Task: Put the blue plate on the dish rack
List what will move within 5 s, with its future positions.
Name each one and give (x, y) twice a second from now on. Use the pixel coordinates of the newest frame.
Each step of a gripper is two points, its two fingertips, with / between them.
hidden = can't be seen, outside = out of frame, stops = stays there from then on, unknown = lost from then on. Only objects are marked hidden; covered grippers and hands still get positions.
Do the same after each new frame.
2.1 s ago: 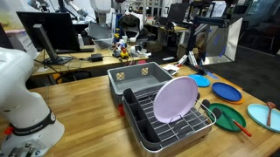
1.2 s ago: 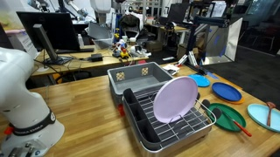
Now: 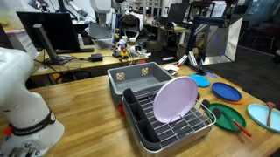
black robot gripper: outside outside outside (258, 68)/(278, 70) (253, 68)/(274, 70) (244, 70)/(265, 73) (235, 73)/(255, 76) (232, 74)/(252, 75) (231, 74)/(249, 75) (223, 76)/(241, 77) (215, 81)/(232, 82)

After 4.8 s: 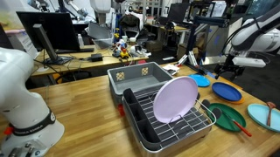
dark blue plate: (227, 92) (227, 92) (227, 92) (227, 92) (227, 92) (227, 92) (228, 92) (229, 92) (227, 90) (225, 89) (225, 85)
black robot gripper: (216, 78)/(233, 80) (214, 84)/(229, 85) (211, 89)/(225, 91) (210, 90)/(223, 91) (209, 90)/(222, 90) (210, 91)/(219, 91) (213, 91)/(216, 91) (214, 91)/(216, 91) (213, 88)/(215, 88) (212, 85)/(214, 85) (216, 79)/(217, 78)

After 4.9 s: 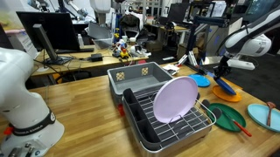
dark blue plate: (225, 86) (227, 83) (220, 73) (213, 64) (209, 58) (209, 58) (208, 59) (204, 57) (197, 55) (189, 52) (188, 51)
black robot gripper: (215, 80)/(217, 79) (217, 76)/(219, 75) (213, 65)/(214, 64) (208, 55)/(209, 53) (206, 47)/(206, 46) (207, 48)/(208, 46) (206, 49)/(207, 47) (202, 46)/(202, 44) (195, 42)/(195, 40) (188, 38)/(188, 37) (186, 38)/(187, 36)

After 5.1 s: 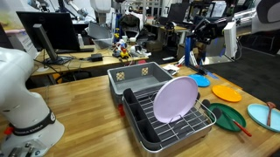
dark blue plate: (188, 51) (186, 47) (168, 63) (168, 63) (168, 63) (169, 62) (172, 60) (175, 61) (177, 62) (175, 63) (174, 64)
black robot gripper: (186, 38)/(187, 36) (186, 31)/(187, 29) (168, 47)/(169, 45) (169, 47)/(169, 45) (169, 47)/(169, 45) (170, 46)/(171, 44) (174, 44)/(174, 43) (178, 45)/(178, 44) (180, 47)/(181, 45) (178, 49)/(179, 47) (177, 49)/(178, 47)

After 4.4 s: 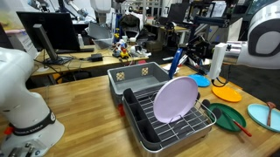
dark blue plate: (175, 63) (174, 64) (173, 65) (172, 65) (172, 67) (171, 68) (170, 69) (170, 70) (171, 69) (171, 69) (168, 72)
black robot gripper: (178, 48)/(179, 47) (177, 49)/(178, 47) (176, 50)/(177, 48) (176, 50)/(176, 48) (176, 52)/(177, 50) (176, 53)/(176, 51) (175, 55)/(175, 53) (175, 55)/(175, 53) (176, 54)/(176, 53) (177, 54)/(177, 52) (174, 57)/(175, 55)

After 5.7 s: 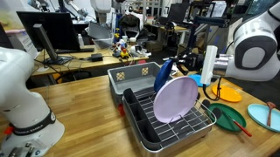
dark blue plate: (163, 76) (163, 76) (163, 76) (163, 74) (160, 77) (158, 80) (157, 82) (155, 85) (154, 88) (153, 90) (150, 92)
lavender plate: (175, 99) (175, 99) (175, 99) (175, 99) (175, 99) (175, 99) (174, 99) (174, 99) (169, 100) stops
black robot gripper: (169, 61)/(170, 59) (169, 61)/(170, 59) (169, 61)/(170, 59) (169, 59)/(170, 57) (167, 63)/(167, 61) (165, 65)/(166, 64) (164, 68)/(164, 66) (163, 70)/(163, 69) (161, 74)/(161, 72) (161, 75)/(161, 72) (163, 81)/(162, 69)

